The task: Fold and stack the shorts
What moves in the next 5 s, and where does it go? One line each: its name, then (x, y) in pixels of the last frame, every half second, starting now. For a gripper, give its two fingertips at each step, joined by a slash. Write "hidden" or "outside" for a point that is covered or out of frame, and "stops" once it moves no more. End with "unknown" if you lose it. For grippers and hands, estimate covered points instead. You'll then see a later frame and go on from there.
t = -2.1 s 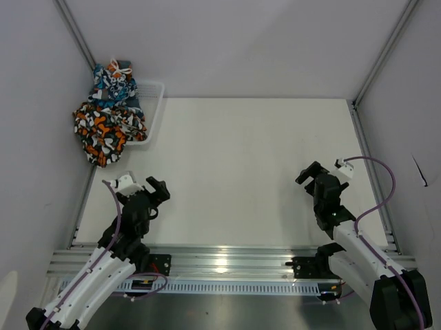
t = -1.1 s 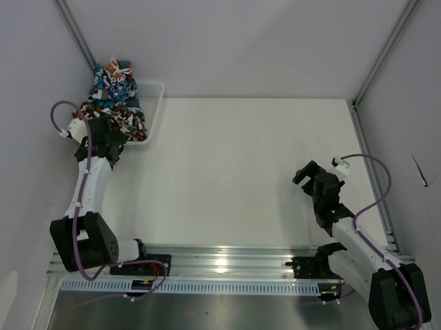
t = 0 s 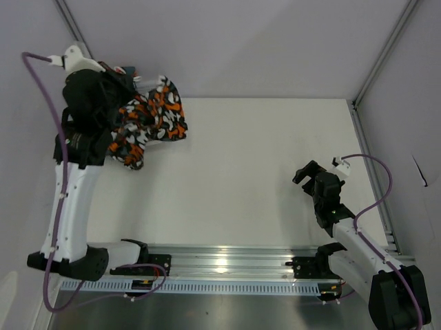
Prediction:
orange camouflage shorts: (139, 121) (148, 140) (150, 144) (150, 142) (140, 126) (148, 124) (231, 152) (271, 155) stops
teal patterned shorts: (116, 89) (117, 94) (118, 95) (117, 95) (119, 98) hidden (127, 105) (127, 105) (126, 104) stops
robot's left gripper: (130, 76)/(130, 76) (131, 95)/(144, 88) (151, 151)/(172, 142) (150, 141)/(150, 141) (130, 111)/(130, 111) (130, 90)/(130, 90) (233, 143)/(254, 140) (175, 138)/(195, 128) (169, 150)/(187, 140) (162, 143)/(180, 132) (172, 166)/(191, 158)
robot's right gripper: (299, 171)/(317, 183) (297, 171)/(315, 182) (295, 171)/(314, 182) (295, 171)/(313, 182) (294, 171)/(312, 181) (294, 170)/(312, 181) (295, 169)/(314, 180) (296, 169)/(314, 180) (295, 169)/(314, 180) (268, 173)/(288, 175) (231, 165)/(253, 160)

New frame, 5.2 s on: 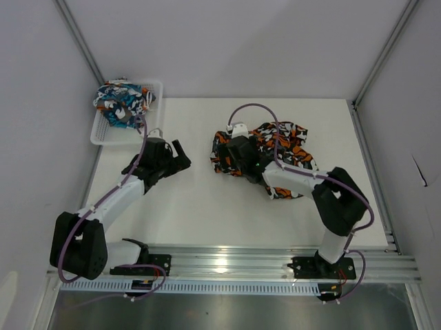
orange camouflage shorts: (269, 157) (271, 157) (263, 169) (263, 173) (263, 170) (260, 170) (259, 171) (259, 173) (259, 175) (260, 177) (250, 180)
robot's left gripper: (170, 170)/(189, 162) (172, 174)/(190, 166) (194, 169)/(210, 164) (203, 163)/(216, 163) (207, 163)/(219, 167) (215, 167)/(226, 173) (218, 169)/(227, 174) (221, 170)/(230, 175) (226, 172)/(233, 178) (232, 176)/(232, 176) (222, 169)/(222, 169)
robot's right gripper: (225, 159)/(246, 154) (232, 161)/(232, 161) (234, 173)/(234, 173) (231, 182)/(231, 182) (233, 167)/(233, 167) (232, 161)/(232, 161) (231, 164)/(231, 164) (229, 162)/(229, 162) (230, 163)/(230, 163) (230, 167)/(230, 167) (235, 160)/(247, 157)

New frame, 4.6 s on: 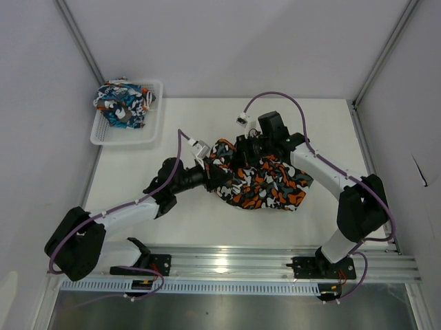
orange camouflage shorts: (260, 177) (246, 182) (234, 184) (231, 185) (231, 185) (231, 181) (228, 178) (191, 180) stops
robot's left gripper: (233, 176)/(233, 176) (212, 159)/(212, 159) (183, 161)/(183, 161) (184, 165)/(184, 165) (183, 166)/(183, 166) (182, 166)/(182, 166) (177, 151)/(177, 151) (163, 130)/(163, 130) (161, 131)/(161, 131) (163, 138)/(163, 138) (164, 141)/(164, 141)
robot's right gripper: (229, 167)/(230, 167) (245, 157)/(258, 154) (268, 169)/(282, 169) (248, 164)/(260, 161) (238, 177)/(249, 170) (249, 166)/(249, 165) (267, 160)/(267, 160) (252, 191)/(263, 194) (261, 184)/(271, 186) (247, 195)/(256, 196) (243, 193)/(249, 194)

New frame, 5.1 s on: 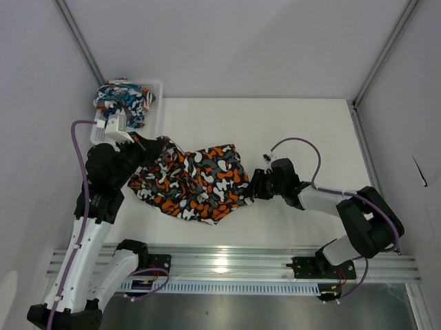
orange camouflage shorts: (189, 181) (189, 181) (198, 178) (212, 159) (218, 150) (214, 151) (215, 161) (221, 168) (222, 131) (209, 159) (223, 197)
robot's left gripper: (164, 141)/(164, 141) (164, 144)/(164, 144) (162, 141)/(162, 141) (148, 107)/(148, 107) (147, 109)/(147, 109) (135, 110)/(135, 110) (99, 123)/(99, 123) (123, 108)/(123, 108) (144, 87)/(144, 87) (66, 150)/(66, 150) (142, 86)/(142, 86)
robot's right gripper: (242, 193)/(248, 194) (244, 191)/(244, 191) (271, 164)/(271, 164) (315, 118)/(315, 118) (330, 108)/(330, 108) (343, 103)/(343, 103) (369, 109)/(369, 109) (371, 103)/(371, 103) (349, 91)/(349, 91) (388, 130)/(388, 130) (348, 93)/(348, 93)

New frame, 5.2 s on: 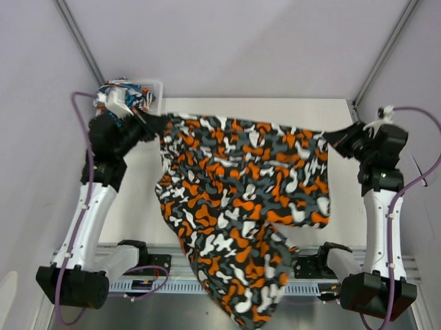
orange camouflage shorts: (241, 201) (235, 191) (234, 179) (232, 179) (232, 179) (232, 178) (238, 174) (252, 168) (252, 168) (253, 168) (261, 171)
robot's left gripper: (168, 117)/(168, 117) (179, 130)/(179, 130) (182, 98)/(195, 89) (168, 119)/(184, 107) (162, 157)/(180, 146) (166, 165)/(183, 156) (173, 172)/(186, 166) (177, 177)/(194, 170) (159, 169)/(176, 158) (156, 175)/(172, 162) (158, 179)/(174, 167)
robot's right gripper: (325, 134)/(325, 134) (314, 144)/(314, 144) (309, 102)/(319, 116) (302, 115)/(313, 124) (261, 145)/(265, 147) (236, 157)/(238, 159) (251, 142)/(252, 144) (259, 132)/(270, 139) (207, 160)/(222, 155) (209, 187)/(218, 181) (239, 200)/(239, 200)

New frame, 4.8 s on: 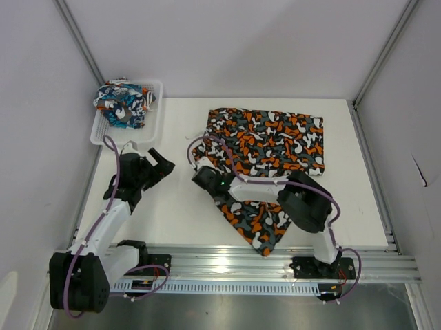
orange camouflage shorts: (256, 169) (266, 173) (269, 175) stops
robot's left gripper: (157, 177)/(173, 165) (161, 180)/(177, 169) (173, 179)/(189, 169) (195, 165)/(209, 159) (201, 161)/(213, 156) (207, 159)/(217, 157) (212, 177)/(218, 176) (210, 175)/(216, 174) (209, 174)/(219, 174) (215, 176)/(219, 177) (216, 186)/(218, 186)
robot's right gripper: (221, 190)/(221, 190) (243, 198)/(249, 194) (224, 189)/(230, 185) (229, 161)/(232, 160) (215, 142)/(218, 143) (210, 142)/(212, 144) stops

